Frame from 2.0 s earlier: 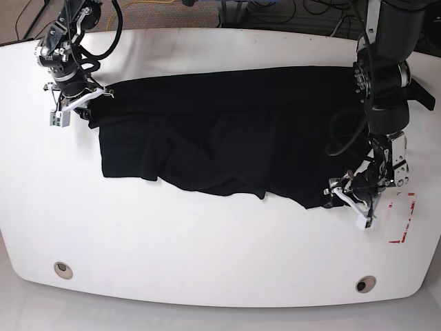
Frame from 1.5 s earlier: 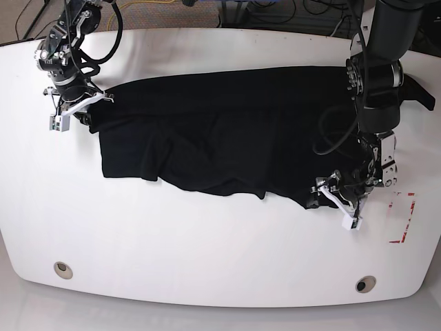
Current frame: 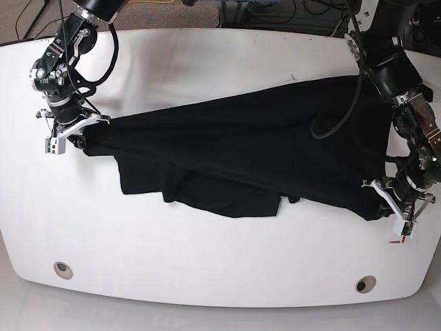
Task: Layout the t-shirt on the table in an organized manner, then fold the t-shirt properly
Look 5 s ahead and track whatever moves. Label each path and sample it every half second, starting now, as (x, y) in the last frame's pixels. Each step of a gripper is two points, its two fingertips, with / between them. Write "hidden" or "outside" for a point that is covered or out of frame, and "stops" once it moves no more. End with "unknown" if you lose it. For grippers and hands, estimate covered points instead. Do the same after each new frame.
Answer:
black t-shirt: (265, 147) (273, 170) (270, 220) (254, 271) (238, 296) (239, 284) (227, 228) (226, 180) (236, 161) stops
robot's left gripper: (380, 218)/(379, 218) (398, 245)/(396, 244) (432, 314)/(431, 314) outside outside outside (404, 249)/(403, 249) (399, 155)/(398, 155) (397, 115)/(396, 115) (399, 131)/(398, 131) (393, 146)/(392, 145)
robot's right gripper: (83, 149)/(81, 149) (72, 188)/(70, 188) (55, 267)/(53, 267) outside outside outside (44, 214)/(42, 214) (87, 136)/(86, 136) (98, 110)/(96, 110) (99, 114)/(98, 115) (100, 123)/(99, 123)

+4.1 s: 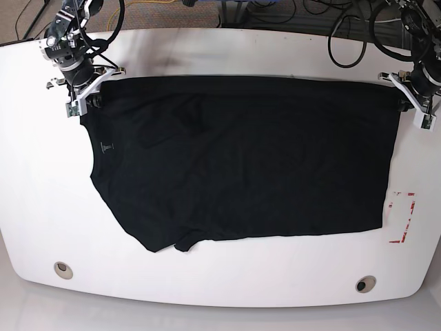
robot's left gripper: (399, 112)/(398, 112) (395, 135)/(394, 135) (393, 148)/(392, 148) (398, 149)/(385, 146) (401, 164)/(380, 159) (410, 165)/(388, 159) (393, 141)/(373, 136) (389, 132)/(369, 128) (387, 125)/(367, 120) (383, 121)/(373, 119) (381, 111)/(374, 110)
robot's right gripper: (99, 108)/(97, 109) (99, 116)/(98, 116) (100, 124)/(99, 124) (101, 126)/(90, 127) (104, 136)/(72, 138) (104, 122)/(73, 121) (110, 113)/(83, 110) (109, 114)/(87, 111) (111, 113)/(89, 111) (104, 111)/(98, 110) (102, 103)/(99, 102)

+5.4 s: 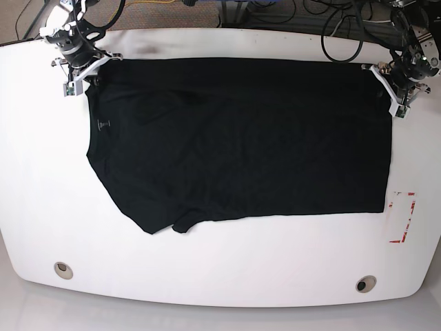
black t-shirt: (238, 139) (238, 124) (238, 121) (239, 121) (240, 121) stops
robot's left gripper: (383, 96)/(376, 93) (389, 81)/(382, 78) (393, 84)/(383, 80) (407, 101)/(388, 94) (419, 136)/(399, 130) (427, 184)/(407, 181) (419, 202)/(400, 200) (412, 196)/(394, 195) (416, 197)/(398, 196) (413, 189)/(396, 189) (408, 187)/(392, 190)
robot's right gripper: (99, 85)/(97, 85) (96, 69)/(93, 69) (103, 71)/(79, 72) (100, 93)/(69, 95) (96, 136)/(65, 136) (109, 180)/(81, 180) (119, 202)/(95, 199) (132, 200)/(109, 196) (153, 199)/(130, 197) (143, 194)/(139, 194) (134, 192)/(133, 192)

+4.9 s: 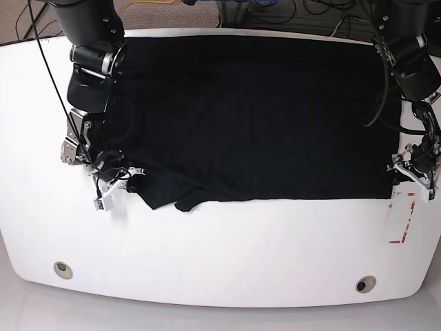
black t-shirt: (245, 119) (236, 119) (236, 119) (235, 119) (235, 119) (235, 119) (235, 118) (234, 118) (235, 117) (233, 116) (230, 116)
robot's left gripper: (409, 184)/(393, 187) (403, 200)/(388, 203) (391, 199)/(376, 202) (383, 200)/(368, 205) (384, 199)/(368, 202) (381, 198)/(365, 201) (363, 202)/(357, 203) (358, 203)/(357, 203) (364, 199)/(364, 199) (371, 198)/(370, 198) (372, 197)/(372, 196)
robot's right gripper: (137, 192)/(136, 192) (123, 190)/(122, 190) (121, 190)/(120, 190) (121, 190)/(120, 190) (121, 190)/(120, 190) (121, 190)/(120, 190) (121, 188)/(120, 188) (119, 189)/(118, 189) (111, 196)/(110, 196) (98, 201)/(96, 201) (82, 200)/(81, 200)

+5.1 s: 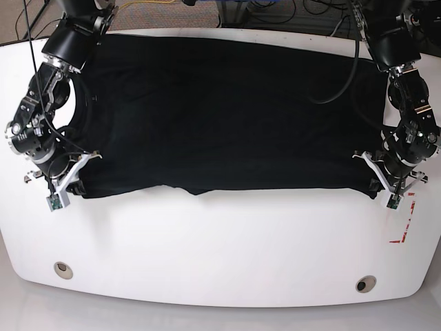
black t-shirt: (229, 116) (226, 102) (226, 91) (227, 86) (227, 84) (227, 84) (227, 84) (224, 91) (218, 104) (214, 116) (214, 115)
robot's left gripper: (372, 193)/(371, 192) (376, 170)/(375, 170) (385, 149)/(384, 149) (385, 127)/(384, 126) (385, 111)/(379, 108) (395, 116)/(378, 108) (397, 125)/(380, 117) (387, 103)/(372, 97) (373, 118)/(358, 112) (360, 138)/(345, 132) (365, 138)/(349, 131)
robot's right gripper: (82, 194)/(80, 195) (88, 151)/(87, 151) (93, 121)/(91, 121) (99, 108)/(98, 108) (106, 99)/(95, 101) (99, 104)/(79, 107) (112, 115)/(92, 117) (115, 99)/(106, 99) (100, 113)/(92, 113) (92, 130)/(84, 129) (95, 141)/(65, 143)

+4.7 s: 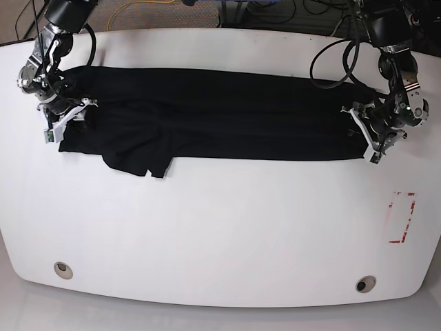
robot's left gripper: (361, 140)/(345, 134) (373, 140)/(357, 134) (371, 147)/(354, 140) (371, 146)/(354, 139) (371, 146)/(354, 139) (370, 146)/(354, 139) (369, 142)/(353, 136) stops
robot's right gripper: (92, 130)/(77, 130) (102, 149)/(71, 151) (125, 162)/(94, 166) (127, 164)/(108, 165) (114, 175)/(113, 175) (116, 164)/(116, 164) (128, 129)/(127, 130) (127, 105)/(126, 105) (127, 93)/(118, 97) (137, 102)/(113, 115) (140, 111)/(130, 116)

